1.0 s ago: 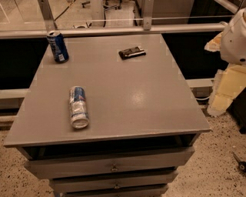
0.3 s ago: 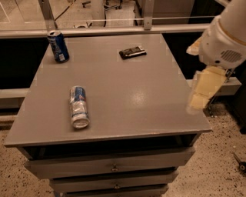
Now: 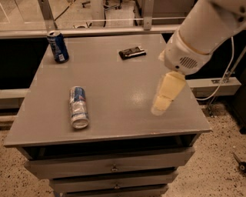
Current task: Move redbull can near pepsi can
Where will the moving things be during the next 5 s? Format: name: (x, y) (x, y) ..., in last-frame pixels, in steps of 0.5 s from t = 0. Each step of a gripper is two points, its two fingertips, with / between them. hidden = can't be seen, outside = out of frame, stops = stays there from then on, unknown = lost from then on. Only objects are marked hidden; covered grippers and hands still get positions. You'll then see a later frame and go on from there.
silver and blue Red Bull can: (79, 107) (79, 107) (79, 107) (79, 107) (79, 107) (79, 107) (79, 107) (79, 106) (83, 97) (90, 81) (91, 80)
robot gripper with yellow fingers: (156, 112)/(160, 57) (129, 111)/(143, 61) (115, 111)/(133, 63) (97, 111)/(121, 68) (58, 112)/(96, 78) (47, 113)/(91, 85) (49, 115)/(89, 93) (67, 106)/(85, 93) (71, 95)/(85, 82) (77, 80)/(89, 69) (77, 79)/(90, 68)

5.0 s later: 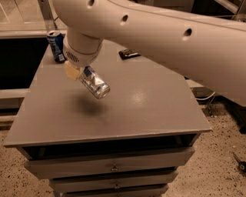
silver and blue Red Bull can: (91, 80) (85, 69) (78, 58) (76, 51) (73, 44) (71, 40) (73, 41) (74, 44) (74, 49) (76, 49) (76, 49)
robot gripper with yellow fingers: (77, 79)/(90, 68) (70, 68)/(84, 57) (63, 57)/(78, 46) (61, 48)/(73, 36) (58, 39)/(68, 26) (56, 34)/(65, 19) (58, 35)/(67, 21) (58, 37)/(68, 23) (57, 42)/(68, 27) (57, 51)/(81, 19) (69, 57)/(95, 18)

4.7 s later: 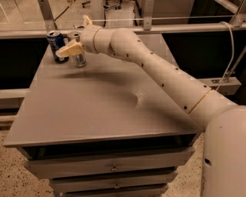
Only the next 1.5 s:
robot gripper with yellow fingers: (57, 54)/(85, 17) (75, 59)/(100, 19) (93, 64)/(115, 21) (105, 67)/(125, 23)

